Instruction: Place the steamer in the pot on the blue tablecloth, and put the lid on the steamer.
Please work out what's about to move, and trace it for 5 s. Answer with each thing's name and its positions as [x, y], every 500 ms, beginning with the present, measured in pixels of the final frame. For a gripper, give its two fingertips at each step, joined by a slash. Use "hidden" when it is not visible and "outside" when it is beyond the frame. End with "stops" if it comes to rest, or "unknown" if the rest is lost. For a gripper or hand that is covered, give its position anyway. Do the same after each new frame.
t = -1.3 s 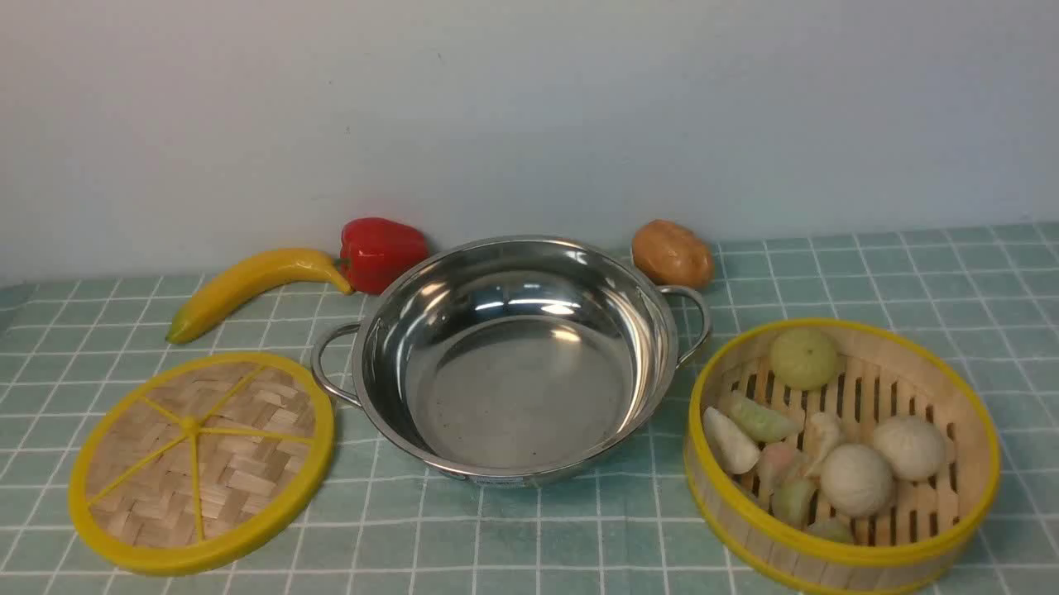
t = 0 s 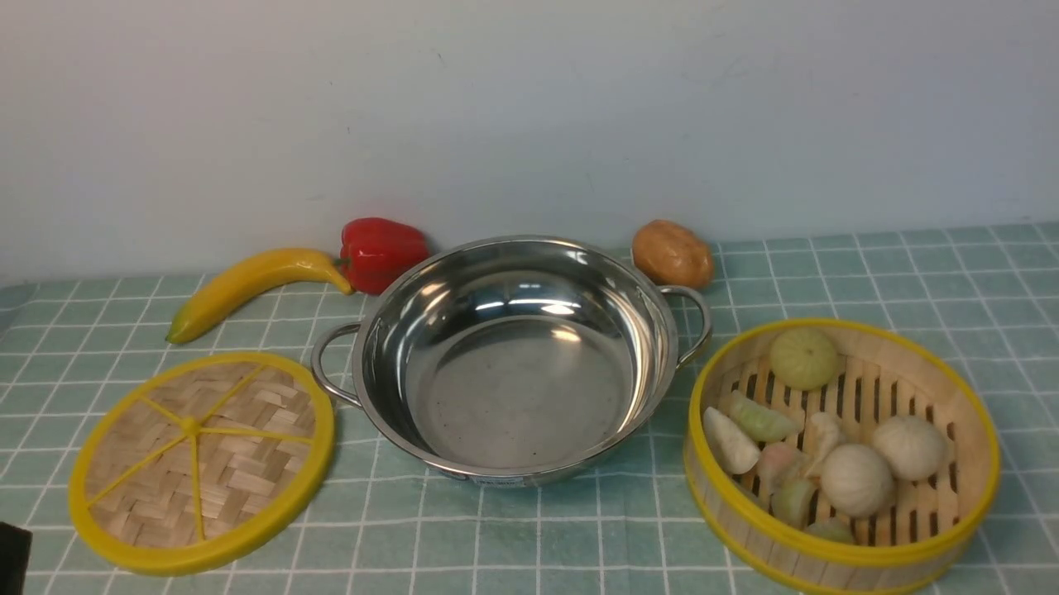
bamboo steamer with dumplings: [842, 456] [842, 456] [842, 456] [842, 456] [842, 456] [860, 464] [771, 351] [628, 256] [523, 314] [515, 340] [514, 344]
robot's left gripper: outside/[14, 539] outside outside [163, 505]/[202, 500] [95, 465]/[134, 461] [95, 457]/[136, 453] [92, 453]/[134, 450] outside/[34, 457] outside/[44, 453] [3, 453]/[50, 443] [24, 425]/[68, 415]
robot's right gripper: outside outside outside outside [1001, 392]/[1037, 396] [961, 450]/[973, 452] [1022, 332]/[1035, 332] [650, 205]/[658, 204] [616, 271]/[623, 271] [612, 300]/[618, 299] [594, 302]/[617, 299]

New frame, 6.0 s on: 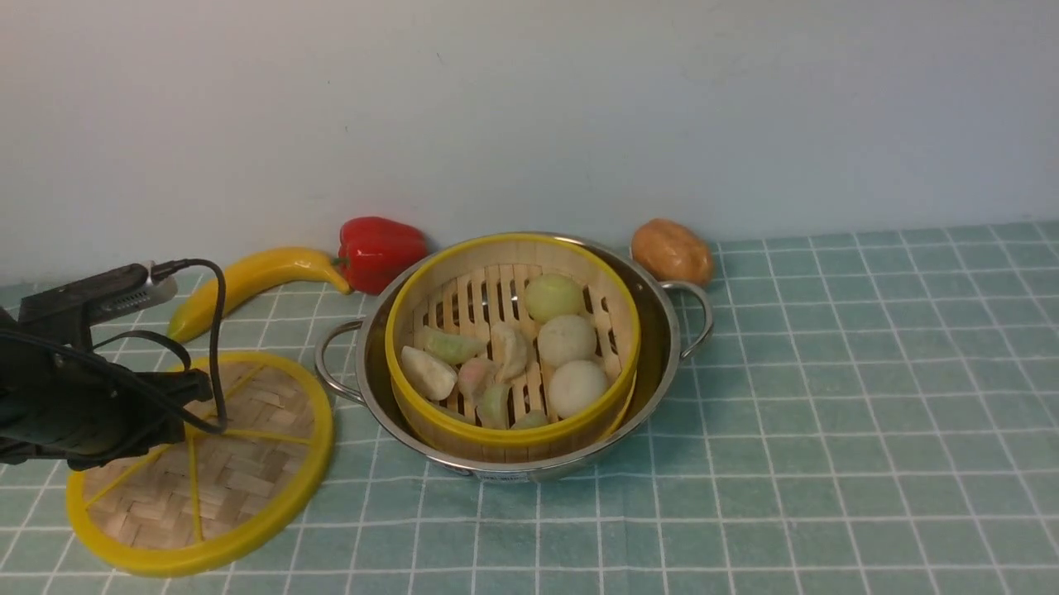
woven lid with yellow rim: [202, 461] [202, 461] [202, 461] [202, 461] [203, 464] [202, 455] [138, 384] [362, 293] [472, 307] [505, 316] [508, 321]
robot's left gripper: [154, 438]/[186, 426] [160, 426]/[192, 413] [184, 408]/[215, 399] [188, 424]/[219, 416] [198, 424]/[214, 419] [198, 424]/[215, 420] [92, 338]/[113, 337] [359, 233]/[377, 238] [480, 264]/[496, 271] [514, 270]/[529, 278] [521, 284]/[536, 291]

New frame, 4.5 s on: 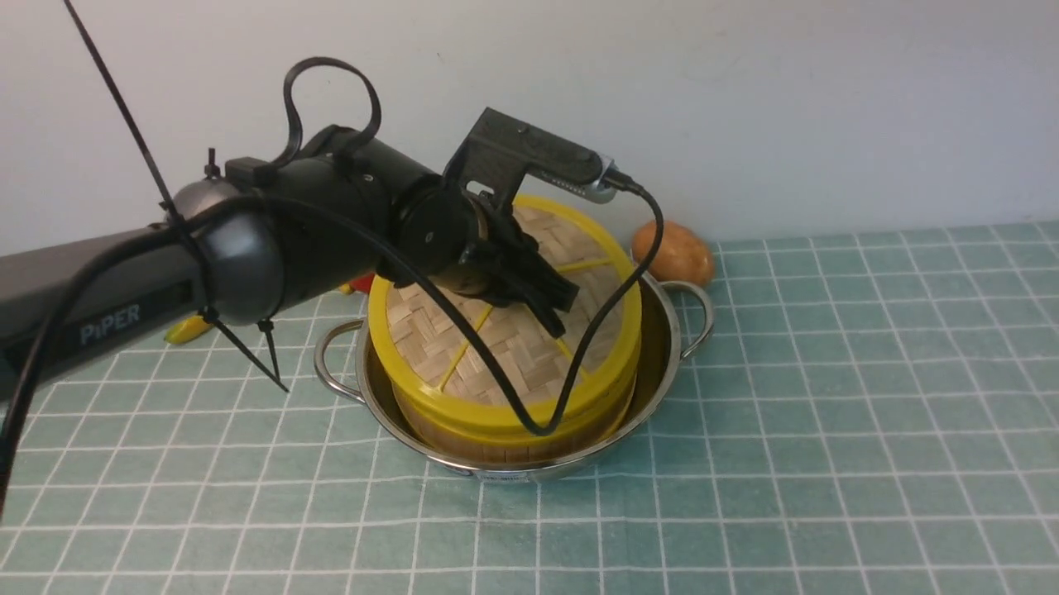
robot's left gripper: [514, 270]/[529, 278] [521, 284]/[536, 291] [524, 288]/[539, 295] [523, 287]/[539, 295] [522, 275]/[537, 282] [522, 283]/[537, 291] [512, 282]/[542, 298] [392, 23]/[489, 64] [165, 50]/[218, 71] [159, 339]/[159, 339] [128, 409]/[131, 410]

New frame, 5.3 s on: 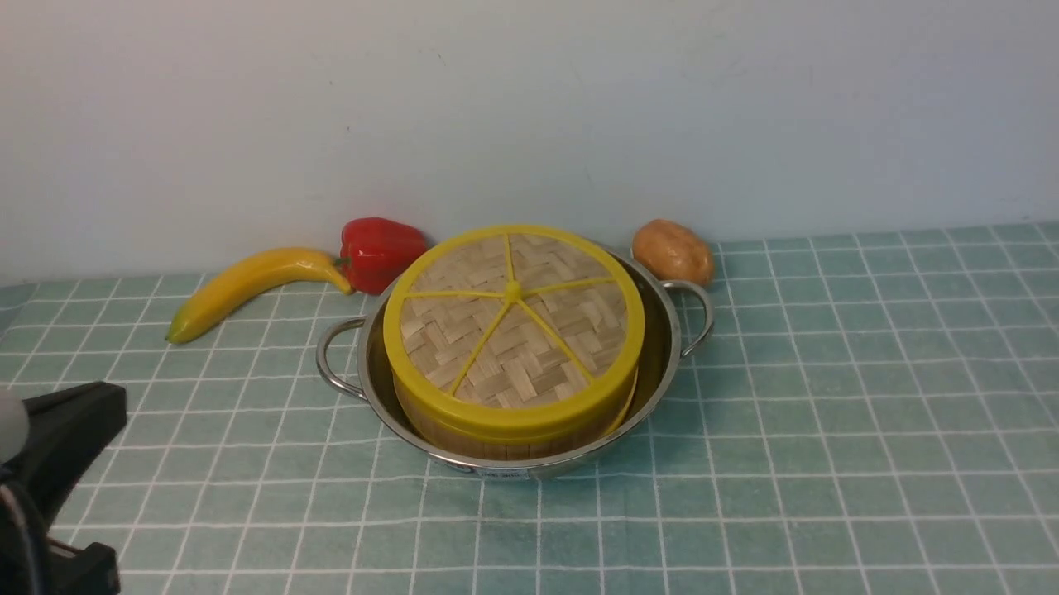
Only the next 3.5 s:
robot's left gripper: [113, 407]/[118, 409] outside outside [8, 588]/[28, 586] [7, 588]/[32, 584] [5, 588]/[34, 584] stops

